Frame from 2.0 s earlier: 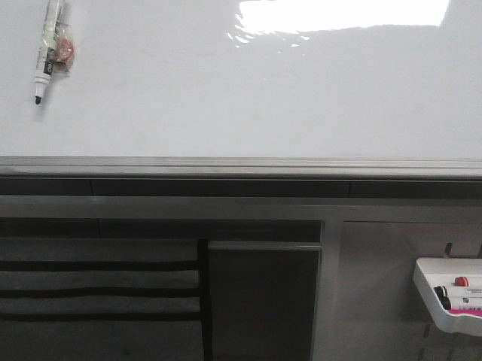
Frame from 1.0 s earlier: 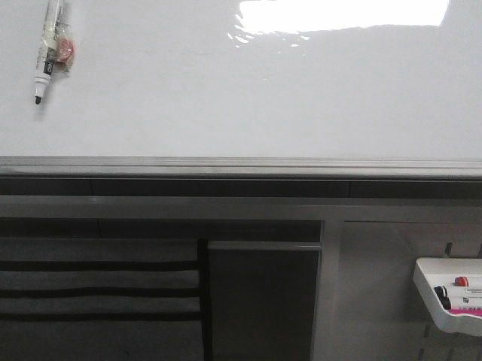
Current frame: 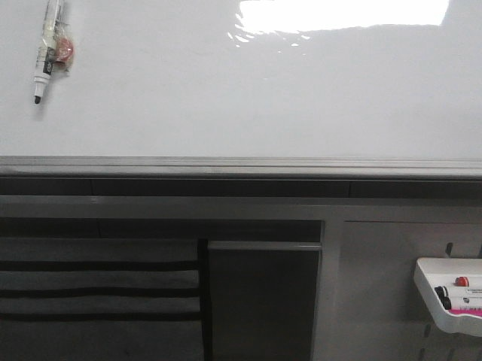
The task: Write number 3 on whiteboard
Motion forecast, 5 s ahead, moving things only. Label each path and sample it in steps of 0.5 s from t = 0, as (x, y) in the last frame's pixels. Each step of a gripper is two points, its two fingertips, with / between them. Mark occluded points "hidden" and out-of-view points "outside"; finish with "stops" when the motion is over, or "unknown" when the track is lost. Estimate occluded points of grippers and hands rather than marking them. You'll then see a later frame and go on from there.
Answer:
white marker with taped red magnet: (51, 47) (51, 47) (51, 47) (51, 47) (50, 45) (42, 39) (32, 22) (138, 59) (178, 56) (179, 55) (251, 21)
left gripper: outside outside outside outside (50, 76)/(44, 40) (46, 70)/(48, 36) (25, 62)/(17, 13) (84, 114)/(81, 69) (123, 116)/(123, 63) (123, 116)/(124, 62) (79, 50)/(80, 23)
right gripper: outside outside outside outside (376, 20)/(423, 29) (379, 13)/(426, 22) (392, 1)/(436, 6) (315, 24)/(355, 59) (208, 24)/(233, 56) (201, 32)/(225, 63) outside

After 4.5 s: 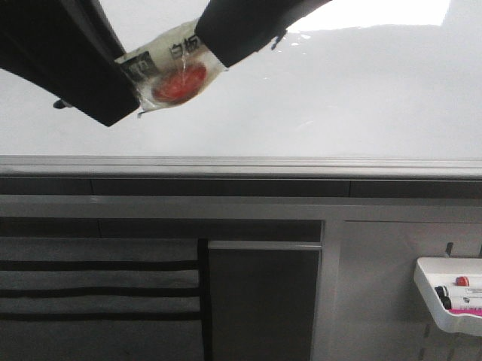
white marker with taped red magnet: (179, 55) (251, 21) (295, 3) (295, 8) (295, 13) (305, 34) (305, 72) (285, 79) (316, 31) (312, 0) (266, 0)
left gripper: (123, 116)/(124, 62) (79, 50)/(80, 23) (53, 11)/(54, 0) outside outside outside outside outside outside outside (188, 64)/(185, 6)
right gripper: (201, 32)/(225, 63) outside outside outside (313, 0)/(331, 8) (316, 20)/(336, 27) (313, 59)/(334, 65) (294, 68)/(316, 72) outside outside outside

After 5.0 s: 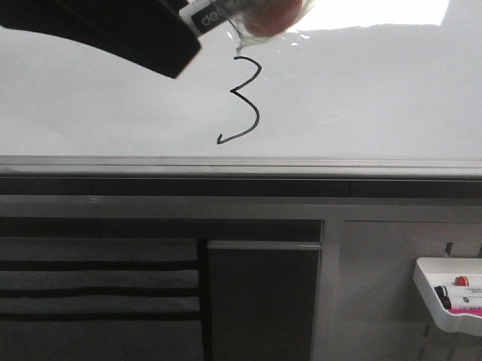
white marker with taped red magnet: (266, 0) (263, 0) (234, 6) (167, 20) (100, 35) (59, 44) stops
left gripper: (188, 64)/(185, 6) (207, 64)/(206, 19) (198, 66)/(198, 28) (147, 71)/(148, 30) (96, 75)/(98, 32) (66, 77)/(68, 33) outside outside outside outside outside

